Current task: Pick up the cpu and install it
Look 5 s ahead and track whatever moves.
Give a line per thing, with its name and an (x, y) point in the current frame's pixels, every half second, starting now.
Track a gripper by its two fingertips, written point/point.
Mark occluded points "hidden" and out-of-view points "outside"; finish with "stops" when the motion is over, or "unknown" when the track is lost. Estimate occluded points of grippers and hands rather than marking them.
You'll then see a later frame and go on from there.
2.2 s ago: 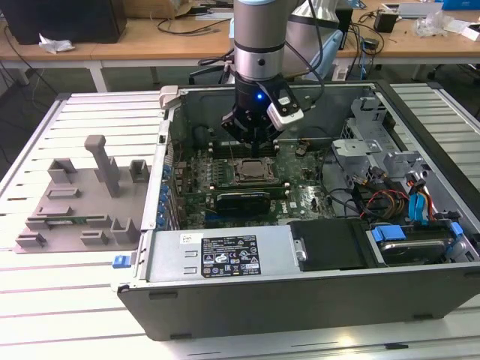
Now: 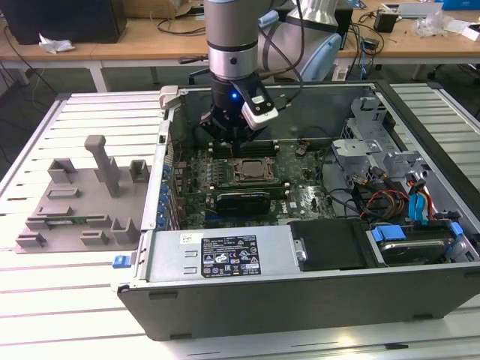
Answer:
metal CPU socket lever: (231, 151) (231, 151) (231, 151) (231, 151) (231, 151) (231, 151) (231, 151) (231, 151) (233, 151) (243, 151) (246, 151)
gripper: (237, 156)/(237, 156) (232, 156)/(231, 156) (226, 156)/(226, 156) (226, 152)/(225, 152) (226, 149)/(225, 149) (225, 149)/(225, 149) (224, 147)/(224, 147) (223, 141)/(223, 141) (224, 141)/(224, 141) (234, 141)/(234, 141) (240, 141)/(240, 141)

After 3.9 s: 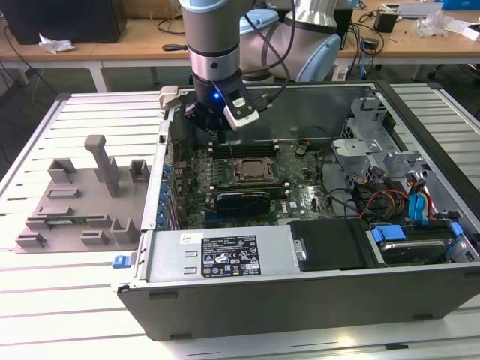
metal CPU socket lever: (231, 151) (241, 151) (246, 151) stops
gripper: (224, 141)/(223, 141) (231, 141)/(231, 141) (240, 141)/(240, 141) (244, 142)/(243, 142) (244, 142)/(244, 142) (246, 144)/(245, 144) (247, 145)/(247, 145) (249, 148)/(248, 148) (250, 149)/(250, 149) stops

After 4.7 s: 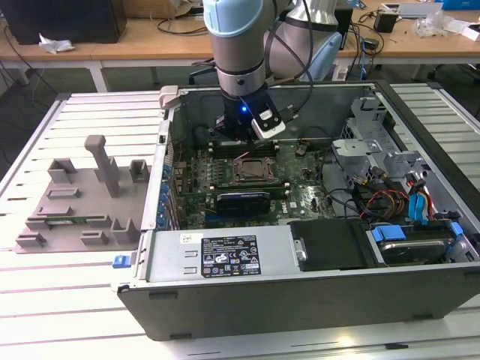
gripper: (253, 149)/(252, 150) (252, 149)/(252, 149) (253, 150)/(253, 150) (254, 152)/(254, 152) (254, 152)/(254, 152) (254, 154)/(254, 154) (255, 156)/(254, 156) (255, 159)/(255, 159) (255, 159)/(255, 159) (256, 155)/(255, 155) (255, 153)/(255, 153)

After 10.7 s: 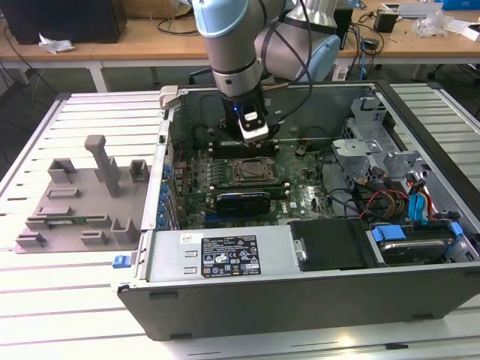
gripper: (257, 153)/(256, 153) (257, 149)/(257, 149) (258, 153)/(257, 153) (256, 156)/(255, 156) (256, 156)/(256, 156) (255, 157)/(255, 157) (254, 157)/(253, 157) (254, 157)/(254, 157) (254, 158)/(254, 158) (253, 161)/(253, 161) (253, 164)/(253, 164)

